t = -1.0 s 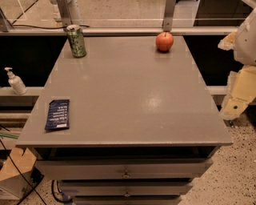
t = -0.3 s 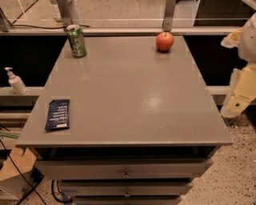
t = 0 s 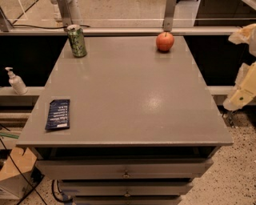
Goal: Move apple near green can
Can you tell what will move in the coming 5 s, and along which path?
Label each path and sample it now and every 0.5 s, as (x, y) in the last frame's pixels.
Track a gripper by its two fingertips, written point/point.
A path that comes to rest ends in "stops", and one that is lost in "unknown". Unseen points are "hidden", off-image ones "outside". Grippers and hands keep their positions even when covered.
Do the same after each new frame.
robot gripper with yellow fingers: (227, 107)/(230, 39) (216, 97)/(224, 33) (212, 93)/(222, 31) (193, 80)/(209, 27) (170, 64)/(191, 21) (164, 60)/(188, 22) (158, 57)/(184, 24) (151, 54)/(181, 26) (146, 52)/(180, 29) (146, 52)/(181, 32) (145, 52)/(180, 32)

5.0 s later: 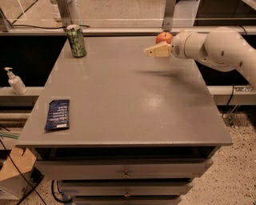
red apple: (164, 42) (164, 42) (164, 42) (164, 42) (165, 42) (163, 41) (159, 38) (150, 33) (144, 33) (132, 37) (116, 43)
robot gripper with yellow fingers: (145, 52)/(180, 32) (143, 51)/(178, 32) (145, 48)/(179, 32) (149, 45)/(179, 33) (153, 43)/(175, 35) (154, 42)/(169, 36) (150, 41)/(165, 34) (141, 36)/(158, 28) (135, 36)/(152, 26) (123, 41)/(138, 30) (108, 47)/(121, 35)

